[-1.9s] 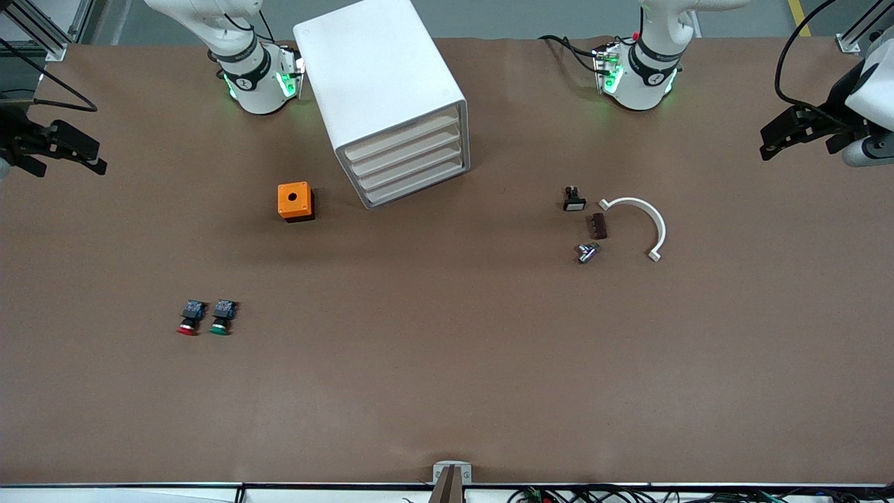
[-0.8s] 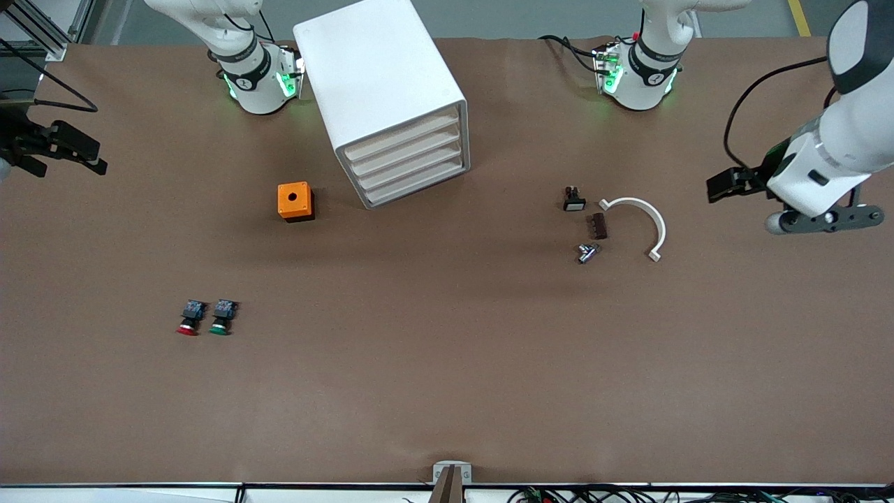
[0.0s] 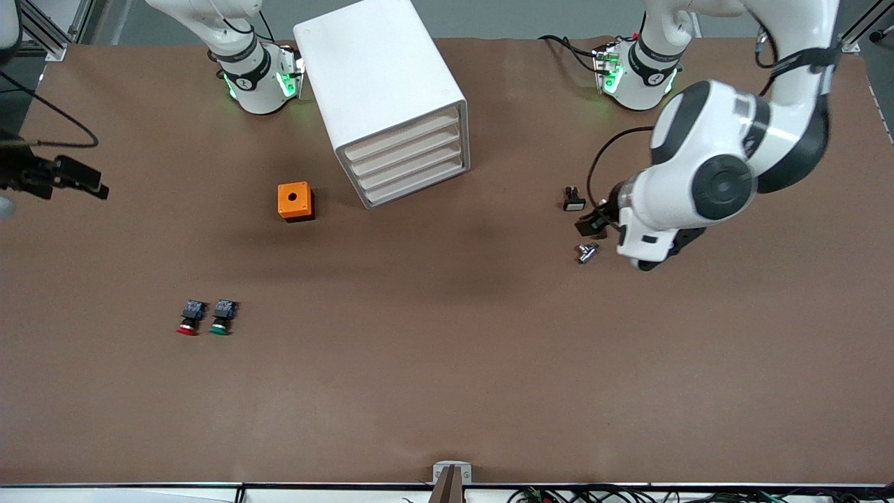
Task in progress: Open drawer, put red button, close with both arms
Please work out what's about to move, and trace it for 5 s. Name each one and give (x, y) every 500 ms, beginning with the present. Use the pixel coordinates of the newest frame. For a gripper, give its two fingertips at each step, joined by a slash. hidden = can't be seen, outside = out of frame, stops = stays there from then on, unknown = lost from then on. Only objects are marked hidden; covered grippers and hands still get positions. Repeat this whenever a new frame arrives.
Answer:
red push button: (191, 317) (191, 317) (191, 317) (191, 317) (191, 317) (191, 317) (191, 317) (190, 315) (204, 295) (262, 262) (353, 218)
white cabinet drawer: (388, 116) (388, 116) (388, 116) (388, 116) (388, 116) (389, 118) (391, 122) (412, 166) (417, 176) stops
robot's left gripper: (584, 220)/(621, 194) (525, 219)/(549, 185) (475, 202)/(484, 166) (445, 179)/(441, 145) (429, 164)/(423, 145) (421, 151)/(417, 140) (419, 152)/(418, 147) (447, 201)/(446, 196) (455, 221)/(452, 208) (518, 268)/(511, 233) (594, 285)/(595, 241)
robot's right gripper: (53, 195)/(105, 195) (71, 262)/(118, 265) (126, 302)/(165, 308) (166, 313)/(199, 321) (174, 309)/(206, 317) (173, 308)/(205, 316) (174, 306)/(201, 314) (186, 308)/(200, 312) (199, 284)/(214, 291) (258, 248)/(274, 258) (361, 205)/(375, 216)

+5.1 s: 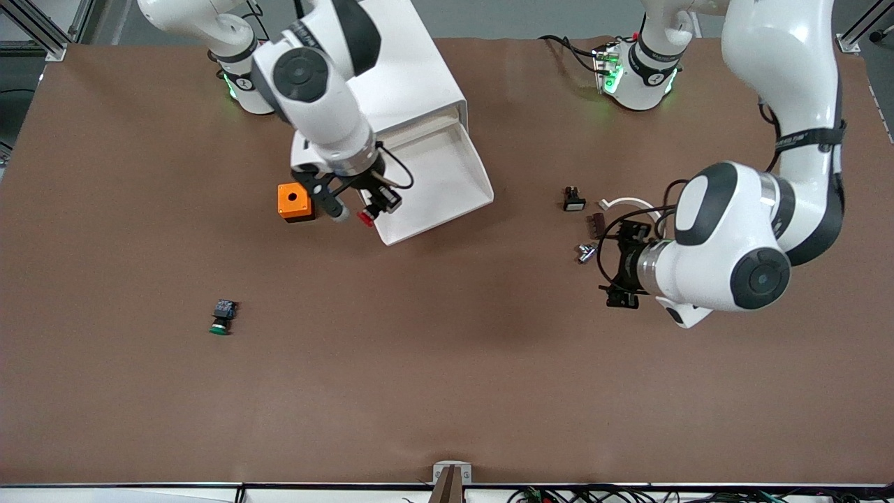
red push button: (374, 208) (410, 189) (420, 198) (423, 201) (425, 200) (425, 200) (412, 176) hidden hidden hidden hidden
white cabinet drawer: (418, 177) (418, 177) (418, 177) (418, 177) (418, 177) (418, 177) (405, 152) (394, 128) (389, 117) stops
robot's left gripper: (603, 285)/(609, 239) (641, 260)/(677, 228) (652, 238)/(698, 223) (589, 227)/(634, 221) (490, 246)/(527, 233) (451, 241)/(484, 224) (430, 215)/(462, 197) (412, 184)/(444, 166) (405, 173)/(435, 154) (418, 201)/(446, 177) (518, 261)/(548, 228)
robot's right gripper: (378, 196)/(391, 208) (418, 176)/(428, 190) (423, 183)/(432, 199) (418, 176)/(442, 205) (330, 213)/(373, 228) (186, 243)/(235, 246) (103, 233)/(153, 233) (73, 225)/(126, 226) (65, 226)/(118, 227) stops

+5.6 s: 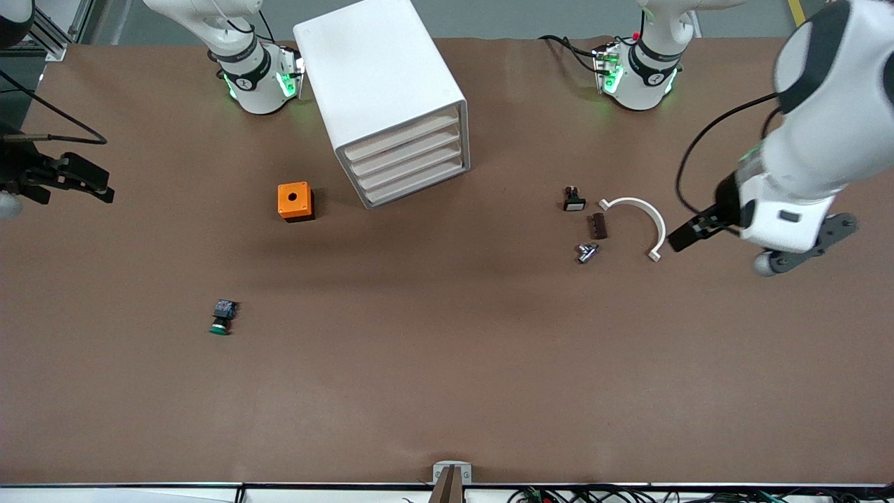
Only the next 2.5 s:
robot's left gripper: (672, 246)/(716, 220) (744, 208)/(802, 194) (751, 166)/(813, 158) (745, 158)/(806, 153) stops
robot's right gripper: (52, 199)/(110, 198) (60, 180)/(117, 179) (67, 176)/(122, 175) stops

